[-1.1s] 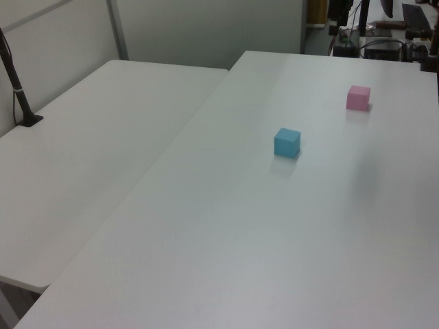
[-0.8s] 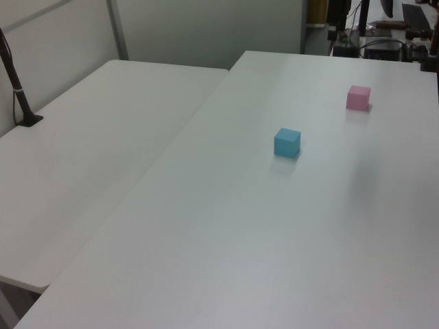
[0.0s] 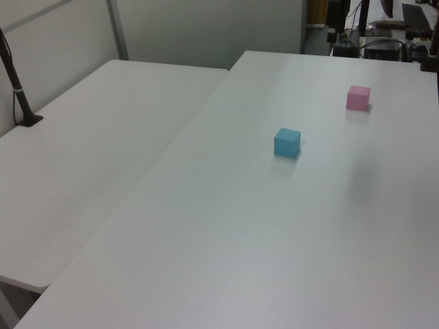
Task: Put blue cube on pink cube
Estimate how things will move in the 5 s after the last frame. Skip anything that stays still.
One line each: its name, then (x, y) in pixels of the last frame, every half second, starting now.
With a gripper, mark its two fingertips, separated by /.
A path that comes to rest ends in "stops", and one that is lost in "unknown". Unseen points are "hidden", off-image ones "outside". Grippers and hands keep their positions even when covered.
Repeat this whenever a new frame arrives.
blue cube: (287, 143) (287, 143) (287, 143) (287, 143) (287, 143) (287, 143) (287, 143) (303, 116) (327, 78) (348, 59) (351, 62)
gripper: (339, 33)/(332, 43) (323, 47)/(314, 57) (299, 80)/(288, 90) (293, 108)/(281, 121) (298, 121)/(286, 135) (297, 127)/(286, 143) (297, 137)/(289, 147) (301, 124)/(294, 133) (338, 70)/(332, 77) (358, 50)/(353, 56) (359, 60)/(354, 66)

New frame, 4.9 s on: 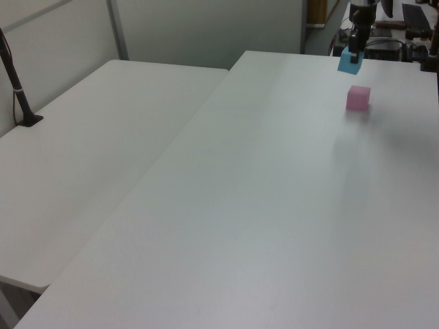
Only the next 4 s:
blue cube: (350, 61) (355, 69) (360, 74) (361, 79) stops
gripper: (359, 58)/(354, 64) (364, 64)/(360, 70) (368, 71)/(364, 77) (370, 74)/(366, 80) (370, 72)/(365, 80) (372, 65)/(364, 77) (379, 30)/(367, 35) (355, 20)/(344, 25) (329, 43)/(322, 54)

